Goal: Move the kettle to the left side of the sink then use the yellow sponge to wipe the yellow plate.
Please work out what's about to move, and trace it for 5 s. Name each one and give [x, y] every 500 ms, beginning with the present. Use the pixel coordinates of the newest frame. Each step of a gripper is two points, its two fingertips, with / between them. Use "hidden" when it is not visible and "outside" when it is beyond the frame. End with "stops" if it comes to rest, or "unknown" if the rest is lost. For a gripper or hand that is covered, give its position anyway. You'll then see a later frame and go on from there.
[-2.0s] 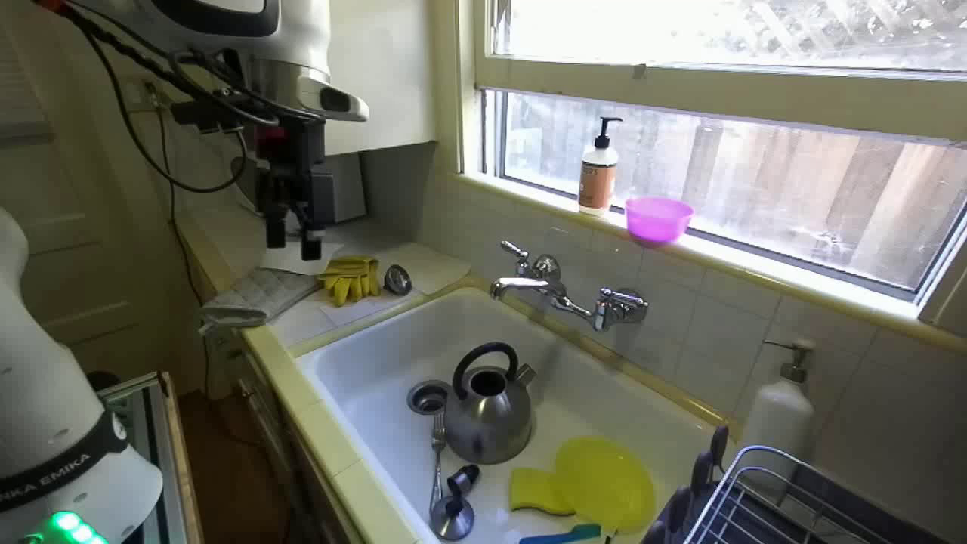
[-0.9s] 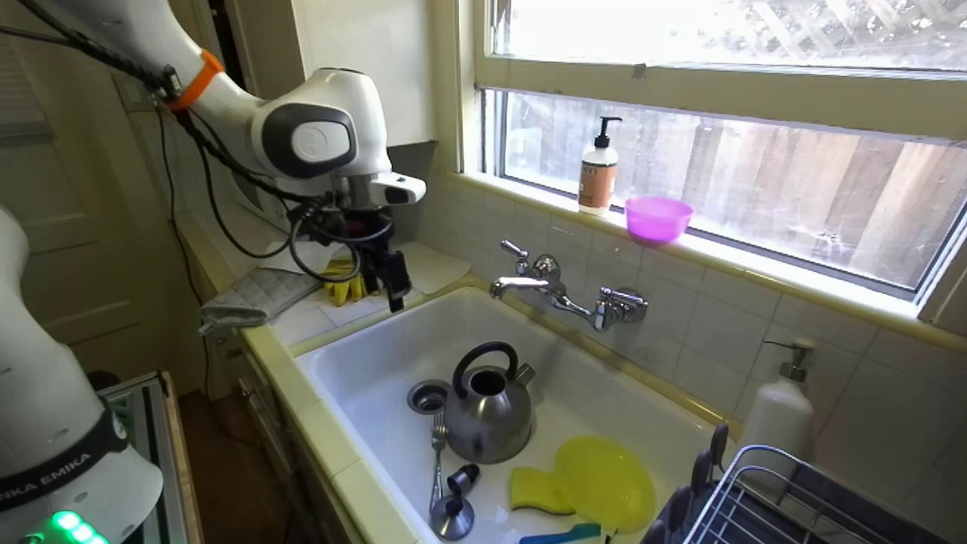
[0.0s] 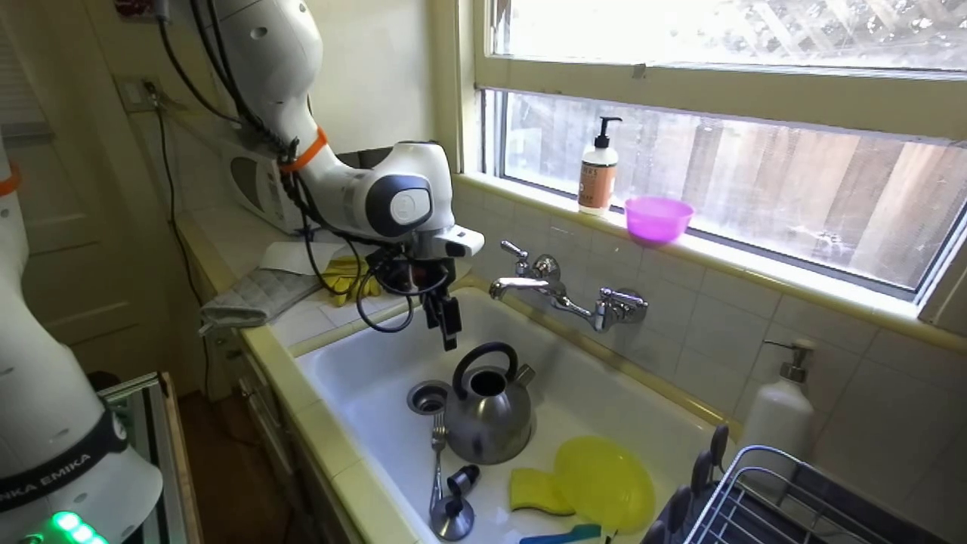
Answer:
steel kettle: [488, 408] [488, 408] [488, 408] [488, 408] [478, 402] [470, 388] [456, 378] [448, 374] stops
gripper: [451, 348]/[434, 328] [468, 343]/[450, 322] [479, 353]/[466, 338] [481, 360]/[466, 345] [465, 362]/[462, 359] [446, 351]/[445, 350] [433, 341]/[432, 340] [438, 333]/[424, 323] [449, 339]/[429, 318] [463, 378]/[452, 349] [495, 421]/[482, 386]

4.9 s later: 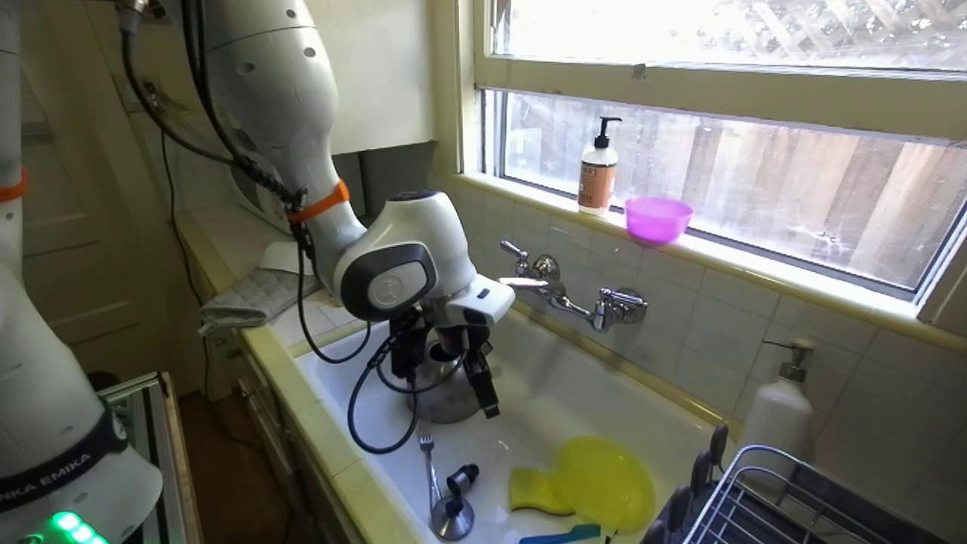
yellow sponge: [541, 491] [541, 491] [541, 491] [541, 491] [541, 491] [541, 491] [540, 488] [537, 483] [518, 476] [533, 472] [567, 464]
gripper: [493, 413]/[480, 379] [497, 449]/[486, 409] [502, 458]/[491, 418] [521, 478]/[506, 442] [538, 484]/[519, 451] [540, 491]/[520, 461] [535, 482]/[525, 469] [529, 458]/[528, 457] [510, 449]/[509, 447] [525, 444]/[524, 443] [554, 435]/[553, 434]

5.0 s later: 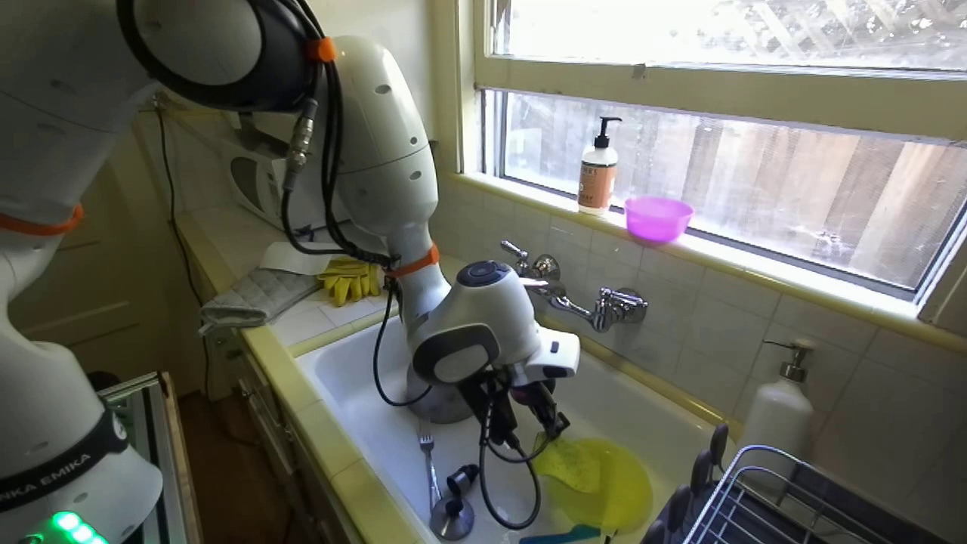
yellow sponge: [567, 464] [582, 479] [585, 482] [586, 448] [602, 465] [598, 474] [588, 463] [601, 469] [604, 481] [593, 465] [592, 466]
gripper: [554, 435]/[553, 434] [572, 443]/[571, 442] [573, 454]/[572, 453] [571, 418]/[570, 417] [594, 438]/[593, 437] [587, 459]/[587, 458] [568, 437]/[568, 437] [592, 449]/[591, 448] [584, 461]/[583, 460] [576, 442]/[575, 441] [598, 450]/[598, 449]

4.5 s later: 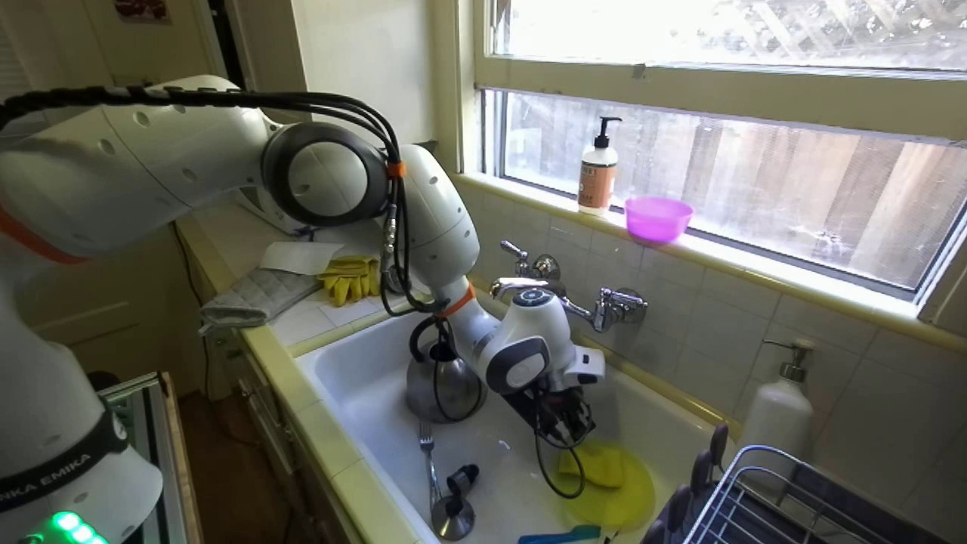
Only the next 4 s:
yellow sponge: [592, 464] [592, 466] [592, 467] [589, 469] [579, 470] [574, 468] [571, 465] [561, 462] [550, 458]
gripper: [578, 441]/[577, 440] [600, 452]/[599, 451] [587, 452]/[587, 451] [585, 444]/[585, 444] [585, 455]/[584, 454] [558, 442]/[557, 441] [558, 444]/[558, 443] [549, 440]/[548, 439] [521, 425]/[520, 424]

